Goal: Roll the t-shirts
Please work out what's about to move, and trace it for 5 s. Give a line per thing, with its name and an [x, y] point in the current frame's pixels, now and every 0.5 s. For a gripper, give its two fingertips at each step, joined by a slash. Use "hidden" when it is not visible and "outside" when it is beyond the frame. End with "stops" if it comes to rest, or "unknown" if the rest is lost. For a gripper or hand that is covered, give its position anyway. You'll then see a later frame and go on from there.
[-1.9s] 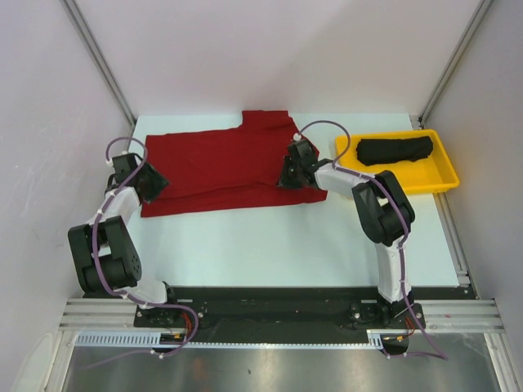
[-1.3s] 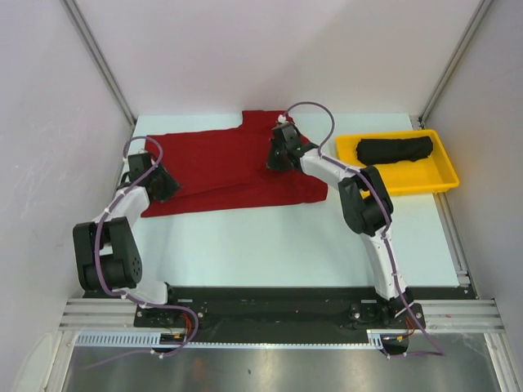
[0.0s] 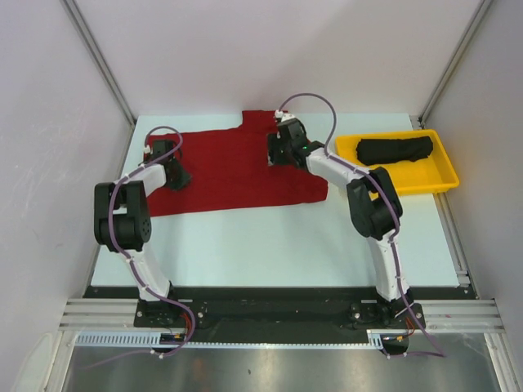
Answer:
red t-shirt: [235, 167] [235, 167] [235, 167] [235, 167] [235, 167] [235, 167] [235, 167] [232, 175] [236, 200] [237, 207] [237, 207]
robot's left gripper: [186, 185]/[189, 183] [180, 196]/[187, 189] [158, 219]/[164, 207] [147, 228]/[154, 213] [143, 228]/[149, 214] [140, 221]/[146, 208] [140, 215]/[140, 215] [129, 223]/[129, 223] [117, 251]/[118, 250] [119, 220]/[139, 199] [129, 175]/[144, 166]
robot's right gripper: [269, 160]/[281, 159] [287, 167]/[294, 167] [317, 192]/[327, 194] [317, 198]/[329, 202] [322, 196]/[325, 197] [322, 196]/[322, 196] [321, 195]/[321, 195] [324, 199]/[324, 199] [334, 233]/[334, 233] [306, 194]/[326, 198] [278, 131]/[291, 133]

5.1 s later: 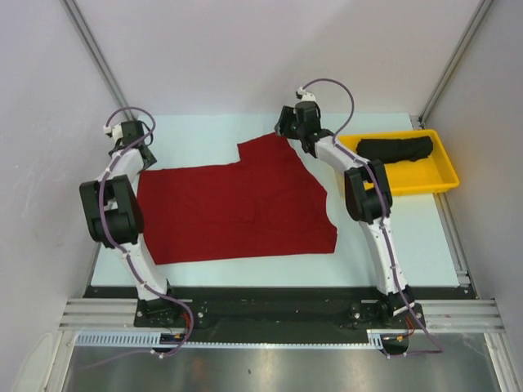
red t-shirt: [237, 207] [237, 207] [237, 207] [237, 207] [237, 207] [237, 207] [237, 205] [237, 209] [238, 217] stops
robot's left gripper: [130, 174]/[144, 165] [134, 171]/[147, 163] [135, 175]/[148, 166] [138, 174]/[144, 170] [141, 171]/[141, 171] [141, 168]/[141, 168] [140, 169]/[140, 169] [134, 181]/[134, 181] [130, 197]/[130, 197] [131, 207]/[131, 207] [132, 216]/[132, 216]
robot's right gripper: [277, 128]/[289, 130] [281, 129]/[292, 131] [277, 133]/[286, 136] [272, 135]/[277, 138] [274, 138]/[274, 138] [279, 133]/[279, 133] [283, 125]/[283, 125] [294, 145]/[294, 145] [298, 172]/[298, 172] [309, 191]/[309, 191] [312, 204]/[312, 204]

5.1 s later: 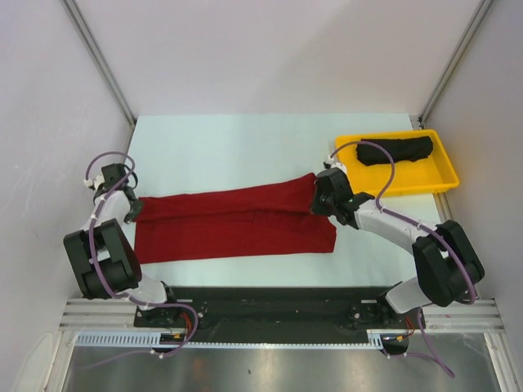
robot's left gripper: [132, 218]/[132, 218] [128, 206]/[138, 194] [158, 208]/[168, 200] [165, 207]/[174, 199] [168, 207]/[176, 200] [187, 214]/[197, 208] [230, 232]/[240, 230] [246, 222]/[257, 222] [245, 199]/[256, 197] stops
robot's right gripper: [312, 206]/[312, 206] [300, 203]/[317, 205] [264, 194]/[279, 192] [272, 194]/[272, 194] [269, 208]/[269, 208] [264, 227]/[264, 227] [268, 234]/[280, 231] [313, 190]/[325, 193] [305, 184]/[314, 187] [304, 191]/[312, 194] [310, 192]/[310, 192]

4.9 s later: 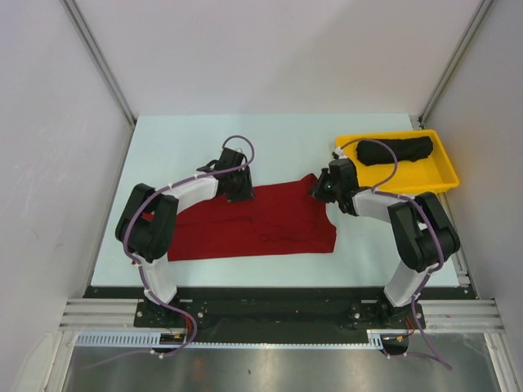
red t-shirt: [239, 221] [239, 221] [239, 221] [239, 221] [239, 221] [239, 221] [239, 220] [235, 213] [233, 206] [238, 195] [239, 192]
robot's left gripper: [244, 199]/[254, 197] [242, 199]/[252, 197] [231, 207]/[245, 204] [218, 213]/[237, 208] [223, 203]/[242, 199] [222, 196]/[241, 192] [221, 193]/[239, 188] [219, 187]/[237, 181] [225, 182]/[242, 175] [227, 186]/[242, 178] [220, 221]/[227, 218]
robot's right gripper: [309, 192]/[309, 192] [315, 206]/[315, 206] [312, 197]/[330, 201] [310, 216]/[334, 223] [301, 236]/[321, 252] [300, 218]/[314, 238] [298, 212]/[311, 233] [296, 204]/[311, 221] [287, 161]/[305, 170] [294, 140]/[312, 148] [304, 158]/[320, 164]

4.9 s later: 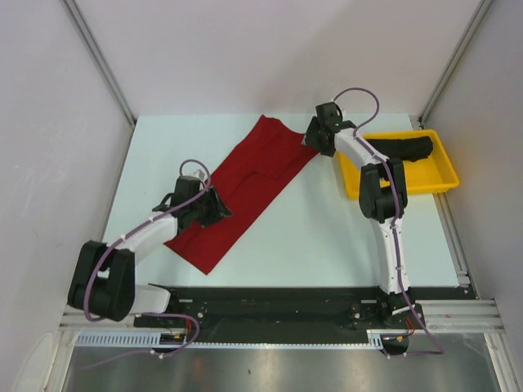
red t-shirt: [239, 192] [239, 192] [239, 192] [242, 191] [247, 191] [252, 193] stops
robot's left gripper: [222, 218]/[231, 213] [217, 233]/[226, 229] [216, 241]/[233, 238] [215, 249]/[227, 249] [236, 247]/[236, 247] [253, 246]/[265, 247] [198, 208]/[208, 202] [175, 231]/[182, 222] [173, 235]/[180, 225] stops
robot's right gripper: [305, 146]/[321, 153] [308, 163]/[317, 166] [313, 149]/[320, 153] [314, 149]/[316, 150] [319, 146]/[319, 146] [319, 138]/[328, 141] [293, 160]/[300, 161] [219, 244]/[226, 237] [198, 258]/[206, 246] [203, 263]/[209, 252] [208, 255]/[208, 255]

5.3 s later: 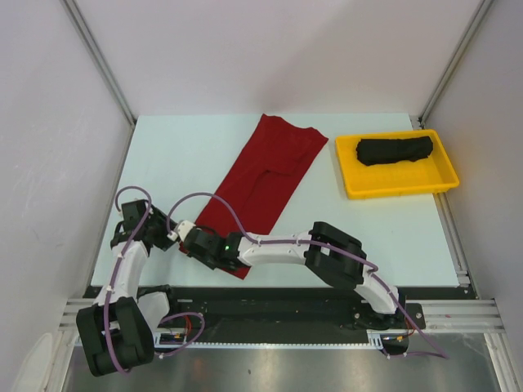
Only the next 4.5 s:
robot's left gripper: [177, 238]/[184, 229] [178, 238]/[184, 229] [178, 237]/[184, 228] [179, 237]/[184, 229] [177, 240]/[182, 233] [176, 246]/[181, 237] [179, 244]/[181, 240] [179, 244]/[179, 244] [173, 251]/[179, 240] [174, 247]/[182, 236]
robot's right gripper: [208, 257]/[210, 254] [199, 255]/[202, 250] [204, 258]/[207, 254] [207, 254]/[207, 254] [206, 254]/[207, 253] [206, 254]/[207, 253] [208, 256]/[208, 256] [209, 255]/[209, 255] [210, 263]/[215, 256] [227, 269]/[233, 261]

